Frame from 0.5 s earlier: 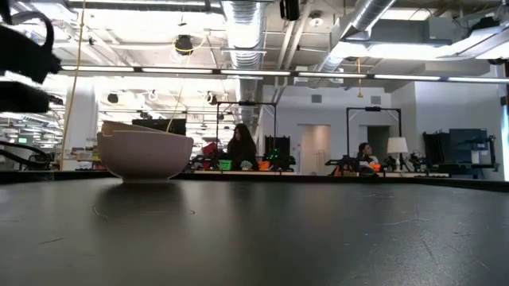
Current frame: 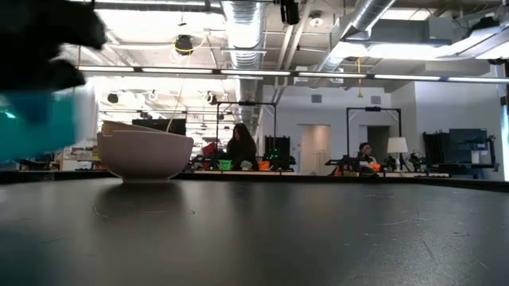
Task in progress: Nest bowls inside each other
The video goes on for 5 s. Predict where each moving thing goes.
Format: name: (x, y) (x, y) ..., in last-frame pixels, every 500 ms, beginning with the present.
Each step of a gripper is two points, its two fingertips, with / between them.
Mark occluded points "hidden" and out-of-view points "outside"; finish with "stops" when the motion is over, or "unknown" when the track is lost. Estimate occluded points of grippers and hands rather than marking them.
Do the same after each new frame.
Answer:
teal plastic bowl: (25, 125) (93, 122) (161, 119) (156, 133) (154, 138) stops
left gripper: (40, 124)/(33, 122) (93, 122)/(87, 121) (146, 119)/(142, 119) (140, 130)/(136, 130) (144, 130)/(135, 129) (132, 127)/(126, 125) (119, 124)/(116, 122) (149, 82)/(146, 79) (163, 33)/(159, 31) (150, 25)/(146, 25) (142, 49)/(138, 50)
right gripper: outside outside (239, 4)/(242, 4) (239, 6)/(242, 6) (239, 6)/(242, 6) (240, 7)/(242, 7) (240, 8)/(242, 8) (247, 21)/(250, 22) (279, 21)/(281, 22) (321, 29)/(323, 31) (350, 72)/(353, 74)

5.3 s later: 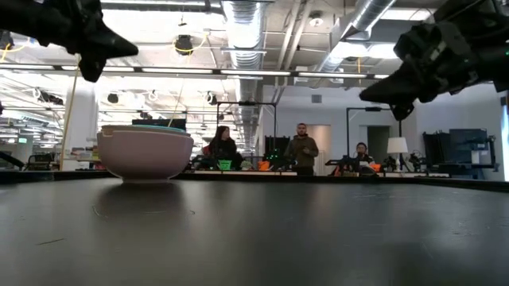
left gripper: (138, 52)/(134, 52) (133, 59)/(130, 60) (137, 66)/(135, 68) (142, 74)/(140, 76) (143, 90)/(141, 92) (142, 95)/(139, 97) stops
right gripper: (360, 95)/(362, 98) (383, 90)/(385, 92) (388, 85)/(391, 87) (394, 80)/(396, 83) stops

